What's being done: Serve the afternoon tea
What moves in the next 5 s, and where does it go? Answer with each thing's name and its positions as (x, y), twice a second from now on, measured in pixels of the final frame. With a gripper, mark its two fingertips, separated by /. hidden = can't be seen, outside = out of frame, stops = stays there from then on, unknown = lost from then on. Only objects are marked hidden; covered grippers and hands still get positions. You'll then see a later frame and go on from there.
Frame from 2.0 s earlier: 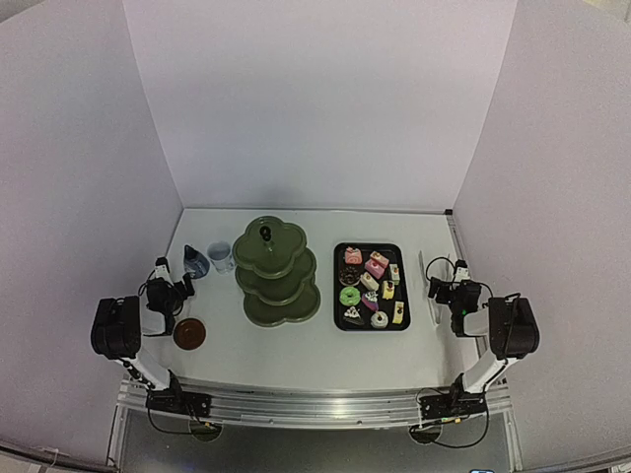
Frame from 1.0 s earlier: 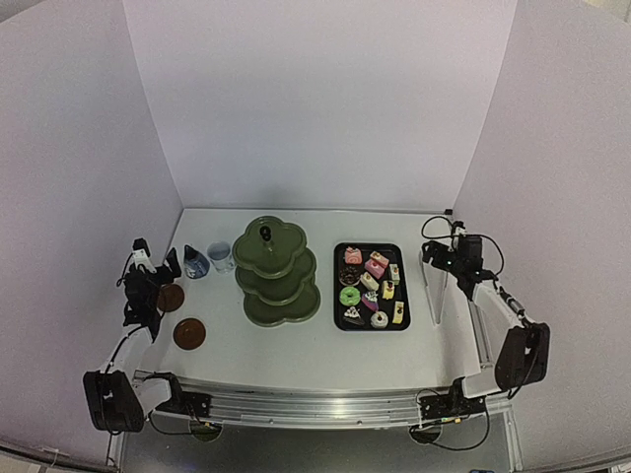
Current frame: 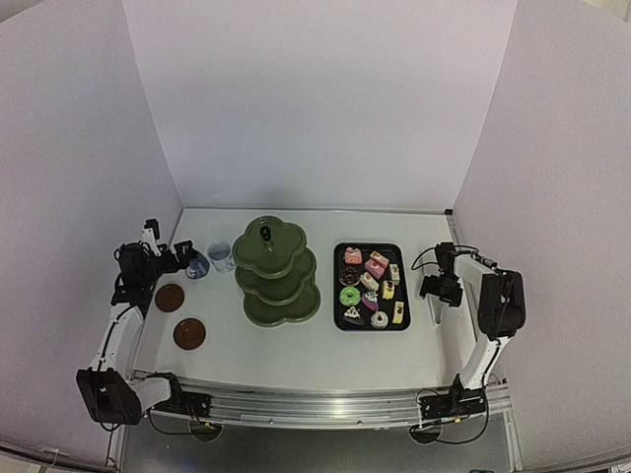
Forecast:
serving tongs: (434, 288) (435, 289) (435, 289) (427, 276) (420, 264) (416, 270) (412, 276) (408, 281) (414, 245) (359, 257) (337, 273)
green cake slice: (394, 274) (394, 274) (394, 274) (394, 274) (394, 274) (395, 274) (395, 273) (395, 273) (404, 228) (338, 241) hidden
left gripper: (191, 241)/(195, 252) (191, 241)/(195, 252) (191, 241)/(195, 252) (192, 239)/(196, 252) (193, 238)/(196, 252) (194, 240)/(196, 253) (195, 242)/(196, 253) (195, 243)/(196, 253) (195, 243)/(196, 253) (197, 260)/(212, 278) (204, 274)/(220, 297)
right gripper: (422, 297)/(450, 305) (425, 296)/(446, 302) (429, 296)/(441, 298) (423, 281)/(434, 282) (417, 268)/(428, 266) (413, 275)/(424, 272) (410, 281)/(420, 278) (406, 287)/(417, 283) (411, 250)/(421, 247) (360, 262)/(366, 256) (337, 278)/(342, 271)

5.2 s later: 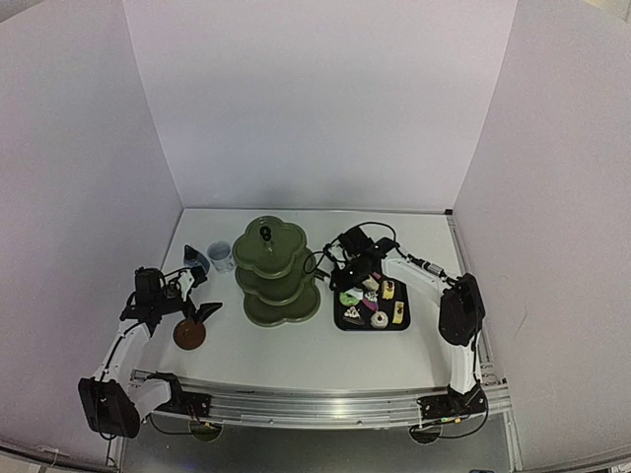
serving tongs: (330, 279) (328, 281) (328, 283) (336, 288) (349, 292) (367, 293) (386, 293) (389, 293) (389, 294) (389, 282) (365, 292)
cream cake slice: (369, 282) (369, 282) (369, 282) (369, 282) hidden hidden (369, 282) (369, 282) (370, 282) (367, 268) (336, 277)
right gripper: (330, 284)/(335, 277) (328, 287)/(333, 279) (328, 289)/(334, 280) (335, 294)/(341, 284) (348, 298)/(354, 288) (366, 298)/(373, 289) (385, 298)/(392, 289) (388, 298)/(395, 289) (388, 298)/(395, 291) (387, 286)/(393, 280) (365, 297)/(371, 290)

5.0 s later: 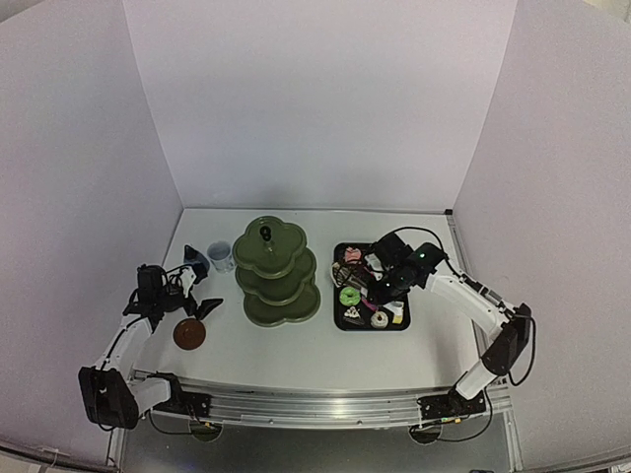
serving tongs: (367, 291) (346, 303) (332, 299) (334, 298) (339, 297) (365, 293) (396, 282) (397, 280) (397, 278) (393, 275) (380, 279)
cream cake slice: (337, 275) (319, 292) (306, 292) stops
pink cake slice: hidden hidden hidden hidden hidden hidden (374, 268) (374, 268) (374, 268) (369, 262) (351, 257)
left gripper: (207, 275)/(224, 300) (208, 276)/(224, 300) (208, 276)/(224, 300) (208, 276)/(224, 300) (208, 276)/(224, 301) (208, 276)/(224, 301) (208, 276)/(224, 301) (207, 276)/(223, 301) (207, 276)/(223, 300) (203, 275)/(221, 296) (193, 279)/(212, 285)
right gripper: (367, 296)/(373, 289) (347, 307)/(352, 300) (331, 303)/(336, 296) (333, 303)/(339, 295) (338, 303)/(344, 293) (363, 298)/(370, 288) (395, 287)/(402, 279) (396, 285)/(403, 276) (395, 283)/(402, 275) (391, 279)/(398, 272) (381, 285)/(387, 278)

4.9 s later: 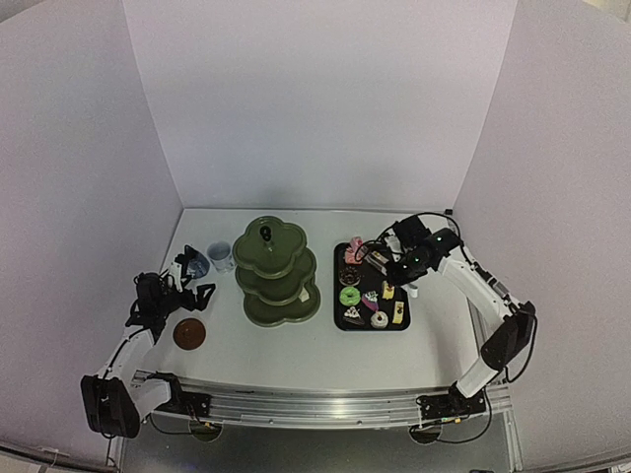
serving tongs: (385, 268) (366, 308) (337, 313) (308, 316) (300, 315) (300, 315) (308, 314) (334, 315) (384, 283) (404, 267) (404, 267)
pink cake slice: (358, 246) (334, 286) (307, 296) (280, 303) (272, 305) stops
left gripper: (193, 275)/(215, 285) (193, 289)/(204, 287) (194, 288)/(209, 290) (194, 287)/(215, 293) (204, 284)/(225, 296) stops
right gripper: (385, 274)/(391, 267) (368, 315)/(374, 307) (337, 318)/(343, 311) (306, 319)/(312, 312) (297, 318)/(304, 311) (297, 320)/(305, 310) (305, 319)/(312, 309) (331, 319)/(337, 309) (379, 288)/(389, 281) (402, 273)/(409, 263) (403, 273)/(409, 263)

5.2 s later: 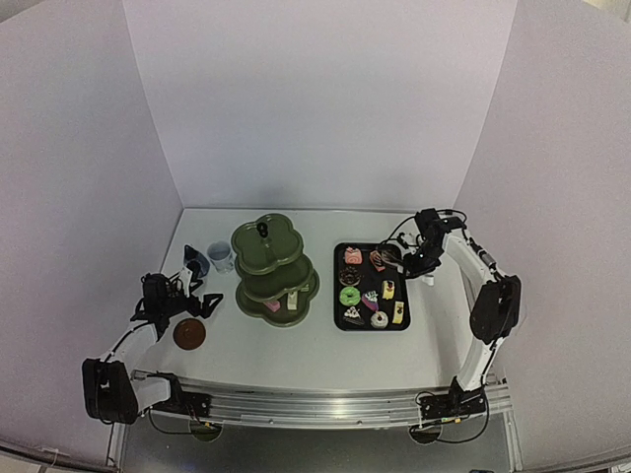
serving tongs: (403, 267) (402, 269) (395, 253) (376, 228) (346, 250) (327, 267) (321, 274) (319, 276) (319, 273) (323, 267) (332, 261)
salmon layered cake slice: (378, 260) (377, 260) (370, 239) (359, 198) hidden hidden hidden hidden hidden hidden hidden
right gripper: (403, 273)/(409, 263) (402, 274)/(408, 266) (396, 259)/(402, 252) (380, 237)/(386, 230) (348, 257)/(353, 249) (327, 272)/(331, 264) (320, 278)/(324, 270) (319, 280)/(323, 272) (319, 279)/(323, 268) (323, 273)/(329, 263) (331, 267)/(338, 258)

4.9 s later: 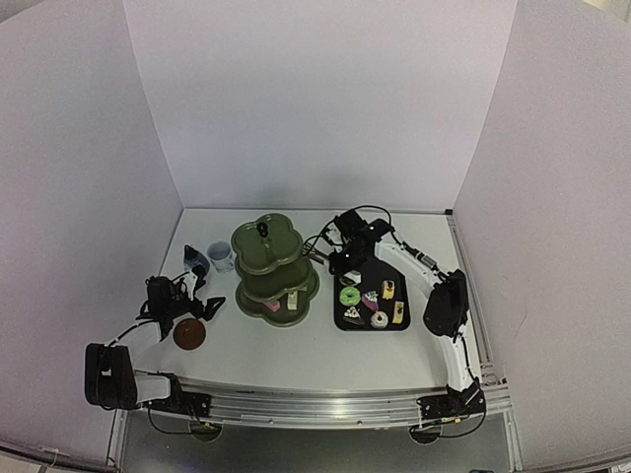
serving tongs: (328, 261) (354, 257) (368, 273) (367, 280) (366, 286) (364, 289) (367, 280) (354, 252) (329, 248) (315, 258) (309, 270)
chocolate donut: (349, 276) (349, 276) (349, 276) (349, 276) (349, 276) (349, 274) (350, 263) (334, 233) (305, 229) hidden hidden
right gripper: (328, 268)/(334, 258) (351, 263)/(361, 257) (365, 279)/(375, 273) (366, 286)/(376, 279) (366, 292)/(376, 285) (363, 293)/(373, 287) (366, 286)/(376, 280) (354, 260)/(363, 254) (331, 257)/(339, 250) (316, 266)/(323, 258) (307, 277)/(314, 269)

